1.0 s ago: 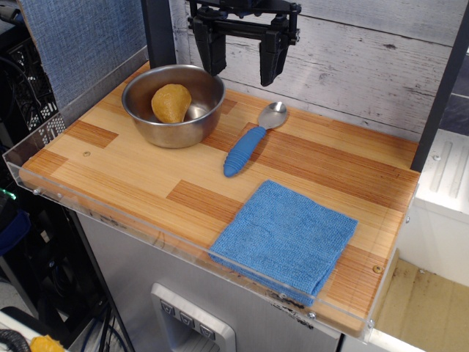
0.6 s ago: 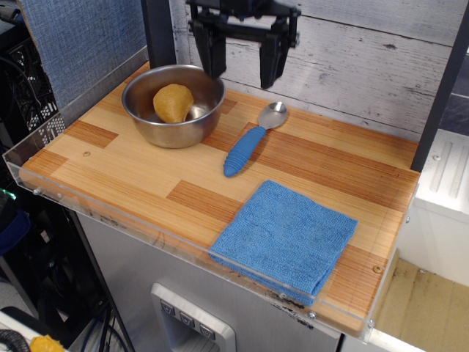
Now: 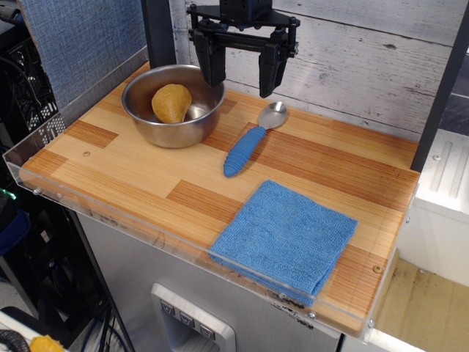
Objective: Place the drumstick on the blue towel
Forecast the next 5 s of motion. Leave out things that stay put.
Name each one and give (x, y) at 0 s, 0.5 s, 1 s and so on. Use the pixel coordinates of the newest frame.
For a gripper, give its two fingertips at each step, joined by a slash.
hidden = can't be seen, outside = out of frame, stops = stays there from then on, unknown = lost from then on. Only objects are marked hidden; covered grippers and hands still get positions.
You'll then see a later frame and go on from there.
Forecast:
toy chicken drumstick: (171, 105) (171, 105) (171, 105) (171, 105) (170, 104) (166, 103) (169, 102) (167, 89) (191, 66) (263, 100) (317, 177)
black robot gripper: (214, 87)/(265, 97) (215, 91)/(266, 100) (183, 97)/(232, 106) (149, 86)/(197, 95) (136, 92)/(182, 102) (138, 113)/(182, 121) (146, 118)/(182, 123) (154, 109)/(176, 113) (176, 90)/(201, 94) (246, 127)/(273, 133) (294, 205)/(328, 212)

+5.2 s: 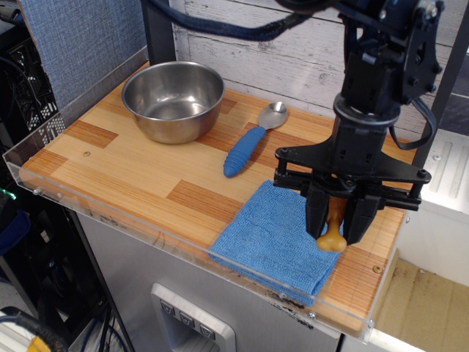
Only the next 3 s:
toy chicken drumstick: (338, 208) (336, 220) (329, 230) (314, 234) (294, 234) (280, 230) (273, 229)
black robot gripper: (314, 237)/(350, 243) (310, 249)/(344, 257) (302, 256)/(333, 266) (288, 259)/(319, 269) (269, 259)/(301, 268) (254, 254)/(290, 264) (239, 242)/(292, 256)

